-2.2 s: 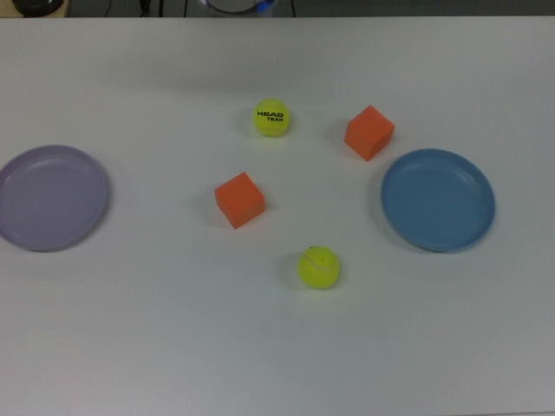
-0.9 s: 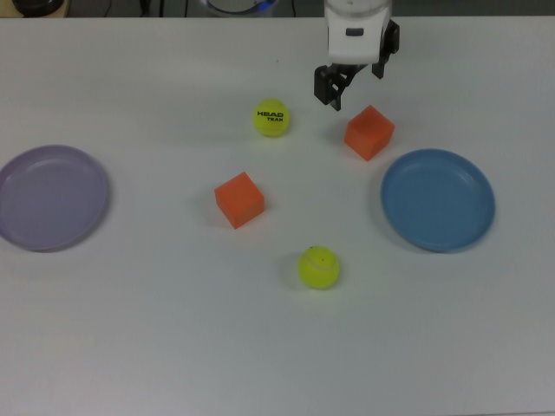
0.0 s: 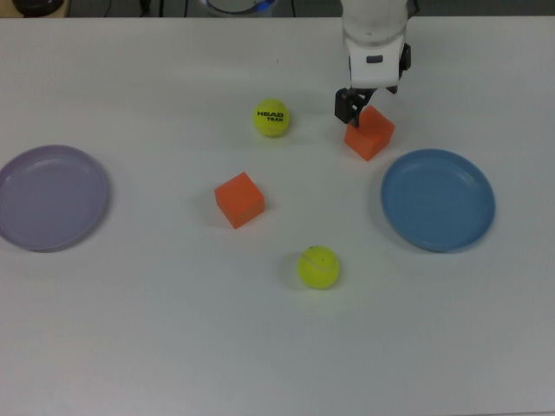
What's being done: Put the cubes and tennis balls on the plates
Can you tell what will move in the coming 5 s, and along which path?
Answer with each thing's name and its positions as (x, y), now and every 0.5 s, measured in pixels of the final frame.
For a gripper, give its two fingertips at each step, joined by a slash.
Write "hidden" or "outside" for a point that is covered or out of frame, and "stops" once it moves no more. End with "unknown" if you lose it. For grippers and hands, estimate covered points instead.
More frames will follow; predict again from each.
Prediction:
orange cube: (369, 133) (369, 133) (372, 133) (398, 144) (423, 160) (435, 178) stops
gripper: (357, 122)/(392, 91) (350, 139)/(383, 109) (355, 140)/(376, 120) (379, 138)/(402, 117) (403, 169)/(429, 150) (416, 181)/(443, 163) (405, 177)/(452, 158) (299, 152)/(352, 135) (202, 167)/(253, 141) (194, 171)/(238, 138) (206, 190)/(247, 158)

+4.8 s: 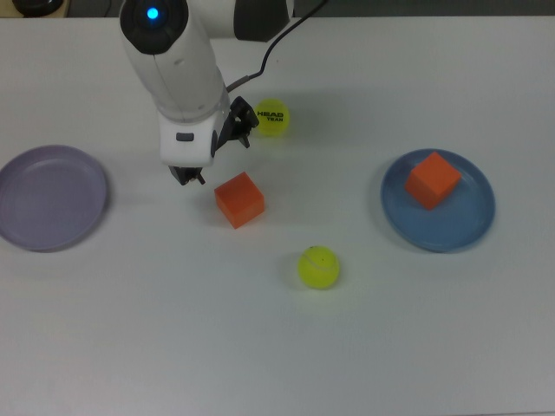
orange cube: (239, 200) (239, 200) (239, 200) (247, 192) (321, 172) (408, 147) (437, 143) (439, 159) (438, 163) stops
gripper: (202, 180)/(244, 147) (217, 203)/(256, 172) (228, 215)/(265, 190) (231, 208)/(260, 189) (307, 186)/(342, 169) (394, 156)/(429, 141) (427, 149)/(460, 134) (426, 170)/(458, 156) (421, 170)/(462, 155) (383, 76)/(439, 60) (258, 35)/(317, 29)

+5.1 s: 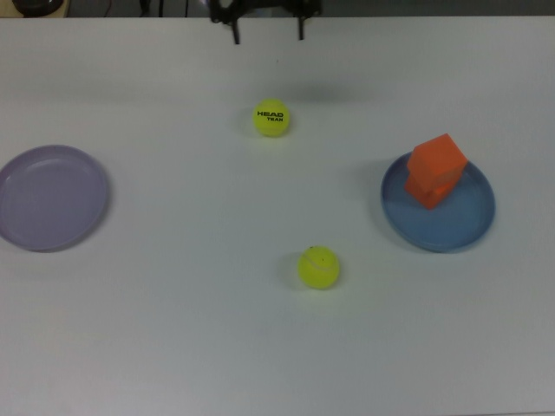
tennis ball with HEAD logo: (271, 118) (271, 118) (271, 118) (271, 118) (270, 119) (207, 122) (84, 139) (25, 173) (24, 194) (30, 201) (29, 201)
gripper: (238, 41)/(296, 37) (226, 73)/(278, 72) (245, 99)/(294, 99) (250, 107)/(297, 108) (257, 112)/(290, 113) (218, 119)/(252, 123) (60, 127)/(92, 138) (14, 172)/(41, 187) (19, 180)/(48, 196) (14, 181)/(59, 200) (164, 203)/(220, 206)

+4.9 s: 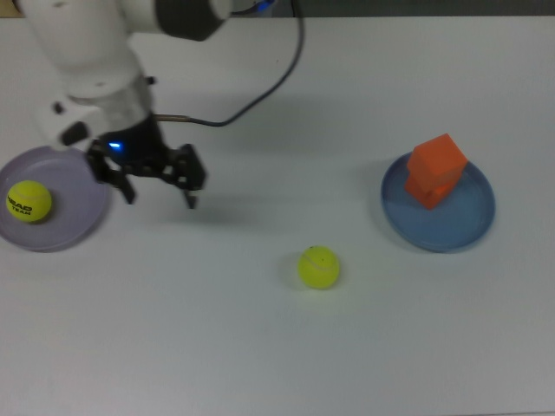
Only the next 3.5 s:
plain yellow tennis ball: (318, 267) (318, 267) (318, 267) (317, 268) (291, 262) (183, 219) (90, 189) (64, 184)
gripper: (132, 201)/(188, 205) (253, 217)/(311, 219) (296, 245)/(351, 246) (292, 263)/(342, 265) (291, 268)/(331, 270) (169, 209)/(208, 220) (77, 178)/(109, 194) (55, 174)/(85, 190)

